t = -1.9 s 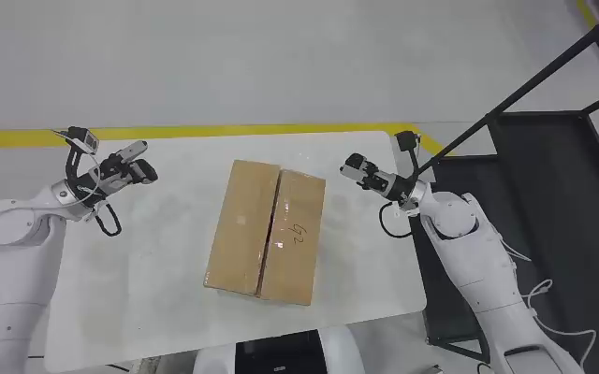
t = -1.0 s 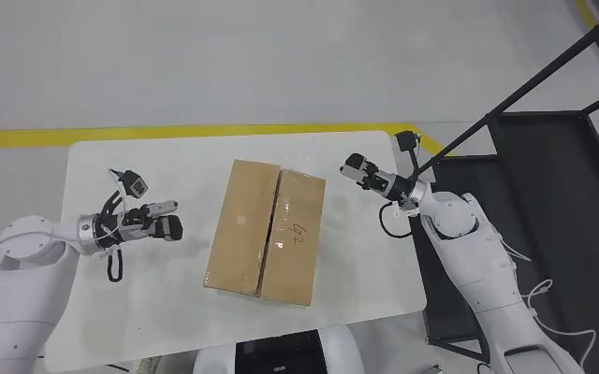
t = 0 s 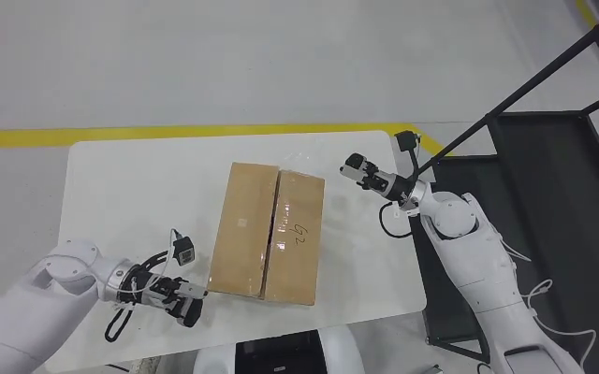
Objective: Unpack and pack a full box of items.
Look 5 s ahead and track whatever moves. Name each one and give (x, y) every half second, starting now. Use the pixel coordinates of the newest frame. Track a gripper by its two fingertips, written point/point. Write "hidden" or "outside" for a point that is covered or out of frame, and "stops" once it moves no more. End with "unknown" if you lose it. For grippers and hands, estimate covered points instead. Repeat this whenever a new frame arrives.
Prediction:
cardboard box: (268, 235) (268, 235) (268, 235) (268, 235) (263, 237) (259, 239) (258, 240) (258, 240) (239, 232) (233, 229) (232, 231)
robot's left gripper: (204, 316)/(204, 291) (210, 298)/(206, 278) (200, 221)/(186, 198) (165, 185)/(154, 168) (166, 185)/(154, 168) (166, 185)/(154, 168) (166, 185)/(154, 168) (166, 185)/(154, 168) (165, 185)/(154, 168) (166, 185)/(154, 168) (161, 184)/(150, 166)
robot's right gripper: (342, 171)/(346, 162) (342, 171)/(346, 162) (342, 171)/(346, 162) (330, 220)/(337, 216) (319, 263)/(328, 258) (291, 280)/(299, 279) (295, 267)/(297, 267) (303, 298)/(316, 286) (266, 285)/(281, 279) (272, 261)/(279, 262) (309, 166)/(323, 168)

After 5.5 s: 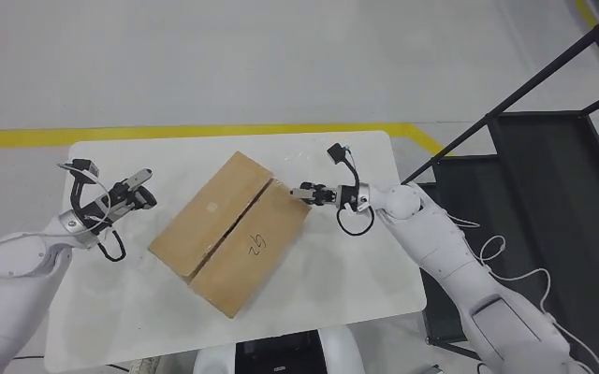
cardboard box: (232, 234) (231, 247) (231, 252) (231, 252) (241, 244) (255, 235) (256, 234) (255, 234) (253, 235) (246, 235) (241, 236)
robot's left gripper: (155, 191)/(148, 171) (160, 224)/(166, 199) (145, 239)/(159, 209) (156, 266)/(165, 230) (172, 233)/(165, 204) (187, 208)/(176, 182) (188, 199)/(179, 175) (178, 196)/(172, 173) (178, 195)/(172, 171) (175, 195)/(171, 171) (155, 164)/(150, 142)
robot's right gripper: (292, 193)/(299, 193) (299, 223)/(303, 218) (307, 211)/(318, 202) (307, 219)/(317, 210) (307, 227)/(319, 219) (320, 224)/(337, 217) (319, 261)/(329, 252) (318, 236)/(328, 229) (309, 264)/(320, 257) (295, 252)/(309, 247) (336, 202)/(342, 201)

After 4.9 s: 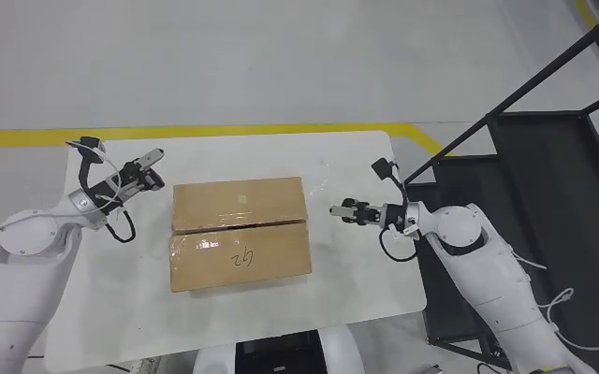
robot's left gripper: (163, 173)/(160, 151) (167, 156)/(159, 137) (174, 157)/(166, 140) (173, 157)/(165, 139) (159, 158)/(149, 139) (158, 157)/(148, 138) (161, 158)/(152, 139) (163, 159)/(154, 139) (171, 160)/(164, 140) (183, 147)/(181, 124) (197, 127)/(196, 102)
robot's right gripper: (331, 211)/(341, 209) (335, 202)/(335, 196) (332, 216)/(335, 208) (318, 232)/(322, 225) (304, 233)/(304, 228) (331, 249)/(306, 255) (316, 314)/(300, 312) (299, 345)/(300, 324) (296, 354)/(302, 321) (327, 281)/(303, 280) (334, 225)/(310, 230)

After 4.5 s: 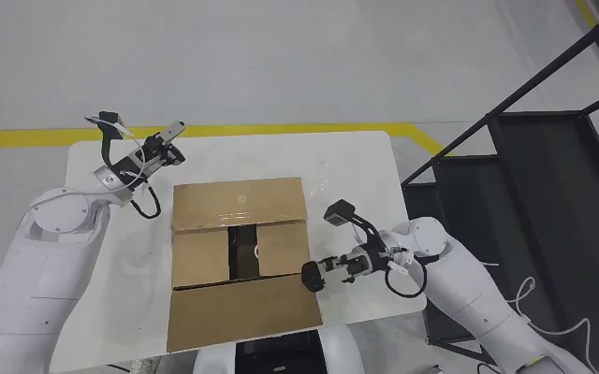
robot's left gripper: (183, 147)/(181, 124) (197, 127)/(196, 102) (197, 127)/(196, 102) (197, 127)/(196, 102) (197, 127)/(196, 102) (197, 127)/(196, 102) (180, 141)/(174, 112) (197, 204)/(177, 178) (192, 235)/(178, 209) (187, 244)/(184, 217) (191, 192)/(160, 166)
robot's right gripper: (327, 281)/(303, 280) (334, 225)/(310, 230) (343, 211)/(319, 218) stops

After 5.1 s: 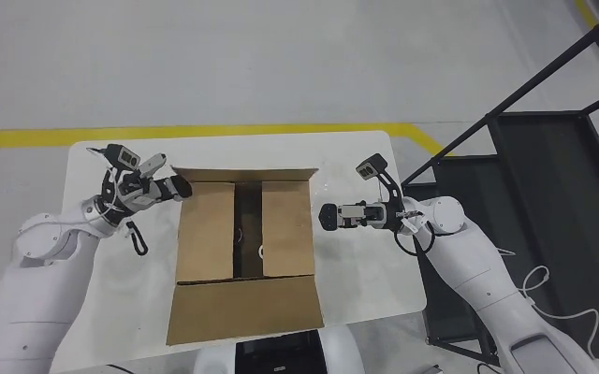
robot's left gripper: (193, 182)/(161, 156) (203, 162)/(179, 135) (192, 158)/(181, 132) (134, 115)/(93, 93) (138, 157)/(114, 127) (139, 161)/(122, 131) (118, 155)/(102, 126) (90, 147)/(62, 115) (78, 153)/(43, 120) (141, 194)/(123, 157) (154, 218)/(152, 182)
robot's right gripper: (343, 211)/(319, 218) (343, 211)/(319, 218) (343, 211)/(319, 218) (343, 211)/(319, 218) (331, 215)/(312, 221) (246, 255)/(259, 246) (216, 268)/(237, 253) (177, 244)/(188, 236) (132, 309)/(155, 278) (136, 302)/(158, 271) (149, 251)/(167, 232)

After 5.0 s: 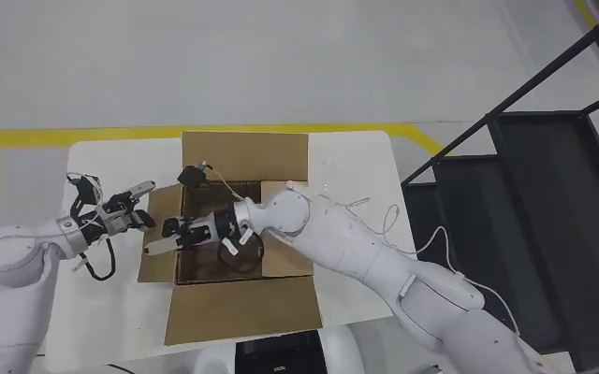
robot's left gripper: (154, 218)/(152, 182) (154, 197)/(146, 160) (166, 153)/(159, 125) (253, 191)/(261, 175) (257, 218)/(274, 209) (276, 196)/(277, 183) (309, 190)/(301, 171) (337, 197)/(337, 181) (349, 180)/(349, 162) (291, 137)/(286, 118) (232, 130)/(220, 109)
robot's right gripper: (149, 251)/(167, 232) (233, 216)/(233, 206) (289, 217)/(279, 206) (349, 179)/(340, 169) (349, 190)/(340, 179) (355, 191)/(345, 179) (372, 186)/(355, 172) (374, 232)/(350, 219) (351, 241)/(346, 240) (338, 254)/(340, 256) (323, 265)/(329, 265)

